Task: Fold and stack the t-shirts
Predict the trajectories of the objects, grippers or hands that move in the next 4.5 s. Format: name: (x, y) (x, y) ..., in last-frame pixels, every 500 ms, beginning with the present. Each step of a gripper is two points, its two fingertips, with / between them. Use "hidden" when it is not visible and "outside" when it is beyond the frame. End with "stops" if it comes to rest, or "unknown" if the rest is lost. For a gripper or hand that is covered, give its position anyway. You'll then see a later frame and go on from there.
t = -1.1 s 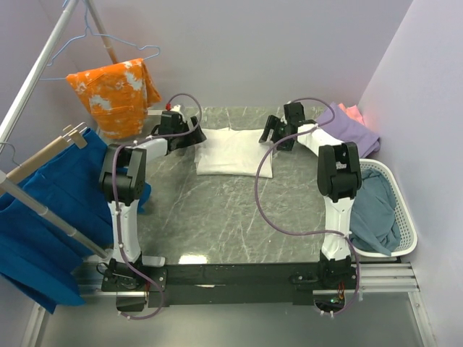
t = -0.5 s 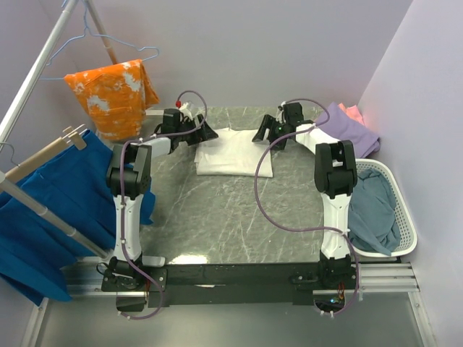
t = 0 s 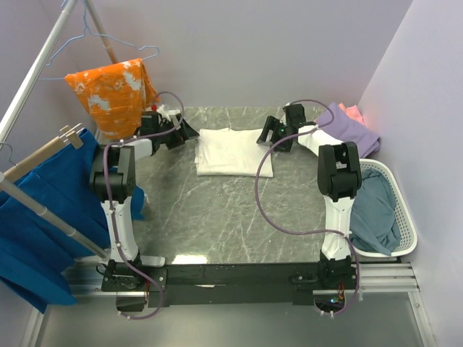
white folded t-shirt: (234, 153) (234, 153) (227, 153) (260, 140) (305, 123) (332, 120) (336, 129) (341, 132) stops
robot's left gripper: (186, 142)/(199, 135) (193, 157)/(208, 150) (200, 156)/(213, 150) (201, 156)/(214, 150) (202, 159)/(216, 152) (207, 161)/(220, 155) (211, 164)/(224, 158) (213, 165)/(226, 160) (209, 169)/(223, 163) (185, 147)/(205, 142)
robot's right gripper: (258, 142)/(273, 149) (259, 147)/(275, 154) (239, 151)/(250, 156) (246, 152)/(247, 152) (309, 90)/(310, 91) (343, 114)/(345, 117) (339, 119)/(356, 136) (306, 116)/(324, 129) (319, 128)/(336, 142) (296, 119)/(317, 127)

